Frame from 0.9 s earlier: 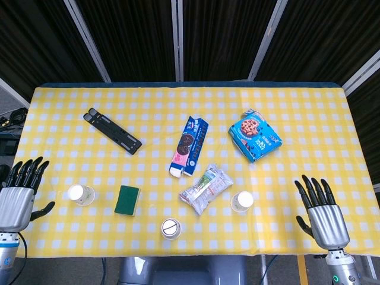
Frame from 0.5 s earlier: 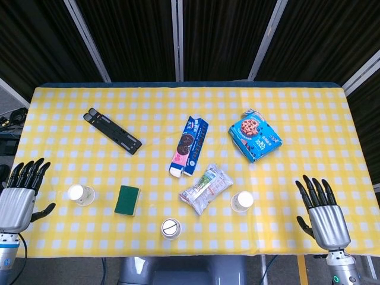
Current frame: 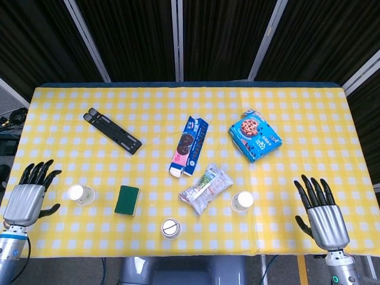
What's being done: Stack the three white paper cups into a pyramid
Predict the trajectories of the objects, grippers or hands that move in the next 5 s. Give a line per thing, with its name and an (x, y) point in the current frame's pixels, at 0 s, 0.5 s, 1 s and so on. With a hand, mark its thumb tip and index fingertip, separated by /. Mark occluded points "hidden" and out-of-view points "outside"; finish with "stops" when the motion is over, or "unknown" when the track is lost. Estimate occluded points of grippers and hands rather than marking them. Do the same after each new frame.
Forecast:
white paper cup: (81, 195) (81, 195) (81, 195) (83, 194) (87, 189) (120, 192) (141, 223) (141, 228) (146, 228) stops
left robot hand: (59, 205)/(61, 172) (65, 204)/(69, 175) (72, 202)/(75, 179) (74, 198)/(78, 182) (77, 195)/(81, 178) (109, 197)/(116, 180) (130, 224)/(141, 211) (131, 231)/(143, 217) (135, 232)/(148, 216) (129, 235)/(148, 204) (93, 219)/(102, 182)
right robot hand: (296, 216)/(295, 181) (296, 217)/(294, 182) (296, 216)/(294, 181) (296, 217)/(294, 182) (299, 215)/(299, 180) (300, 214)/(302, 179) (300, 214)/(302, 179) (300, 214)/(301, 179) (300, 214)/(302, 179) (300, 215)/(300, 179) (281, 217)/(276, 180)

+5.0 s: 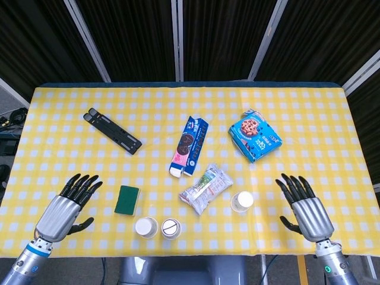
white paper cup: (242, 201) (242, 201) (241, 201) (237, 201) (211, 196) (180, 201) (164, 213) (159, 224) stops
right robot hand: (281, 217)/(276, 180) (251, 217)/(239, 186) (248, 211)/(239, 189) (243, 207)/(236, 189) (218, 202)/(210, 185) (188, 207)/(177, 190) (173, 218)/(160, 201) (167, 228)/(153, 212) (165, 231)/(151, 215) (164, 234)/(151, 217) (166, 234)/(149, 213)

